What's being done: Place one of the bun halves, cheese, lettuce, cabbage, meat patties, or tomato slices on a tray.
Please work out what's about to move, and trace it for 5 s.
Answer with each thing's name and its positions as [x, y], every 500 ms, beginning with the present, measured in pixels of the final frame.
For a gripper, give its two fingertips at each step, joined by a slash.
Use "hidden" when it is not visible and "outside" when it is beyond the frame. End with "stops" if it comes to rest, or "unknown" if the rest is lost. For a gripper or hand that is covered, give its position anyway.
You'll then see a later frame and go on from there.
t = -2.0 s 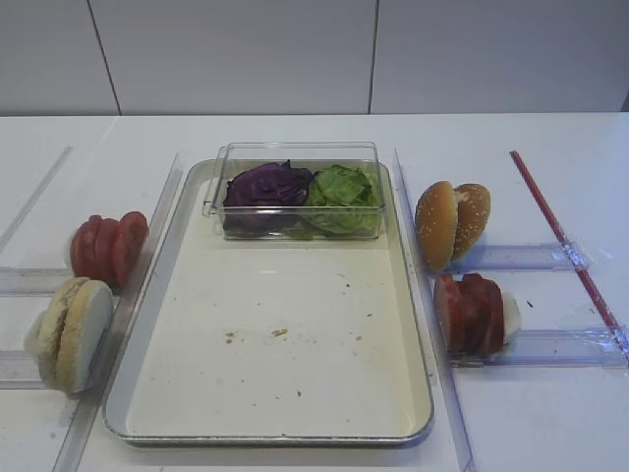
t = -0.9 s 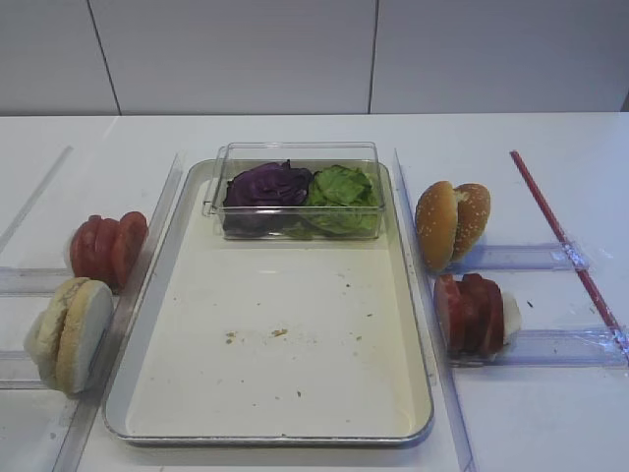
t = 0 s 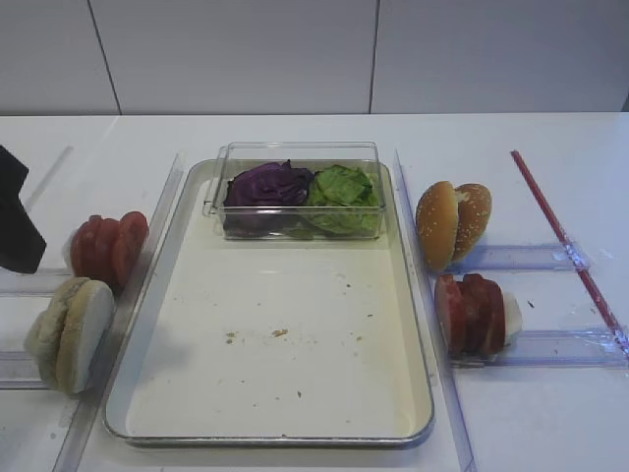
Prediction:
robot's left gripper: outside/[29, 249] [21, 277]/[96, 279] [67, 269]/[135, 270] [90, 277]/[156, 278] [94, 304]/[159, 307] [89, 306]/[140, 311] [78, 308]/[123, 314] [81, 320]/[107, 324] [87, 321]/[100, 323] [84, 318]/[97, 320] [82, 319]/[95, 320]

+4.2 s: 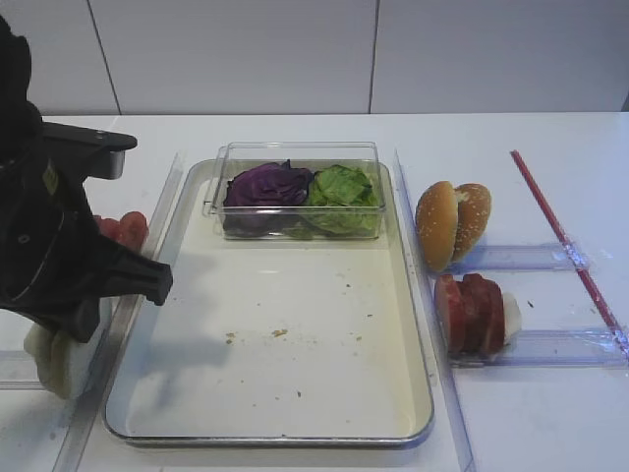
plain white bun half: [79, 343] [79, 342] [79, 340] [79, 339] [80, 333] [92, 326] [142, 318] [209, 301] [275, 284] [290, 289] [294, 299]
robot's left gripper: [85, 323]/[98, 325] [82, 319]/[95, 321] [82, 319]/[95, 321] [82, 318]/[95, 320] [79, 303]/[91, 305] [106, 305]/[118, 306] [118, 300]/[129, 301] [184, 270]/[195, 270] [267, 281]/[277, 279] [272, 250]/[279, 244] [280, 302]/[286, 296]

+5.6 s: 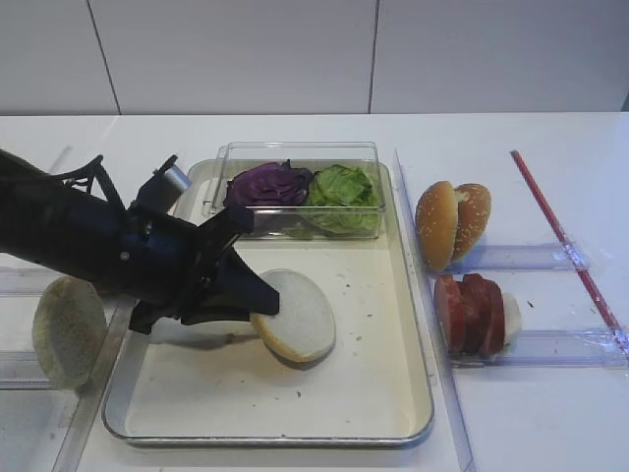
plain white bun half: [293, 316] [285, 328] stops
robot's left gripper: [276, 318]/[283, 312] [261, 335]/[289, 313] [253, 342]/[288, 317] [242, 325]/[280, 305] [227, 302]/[267, 288] [182, 267]/[222, 264] [80, 233]/[125, 243] outside/[47, 195] outside outside outside

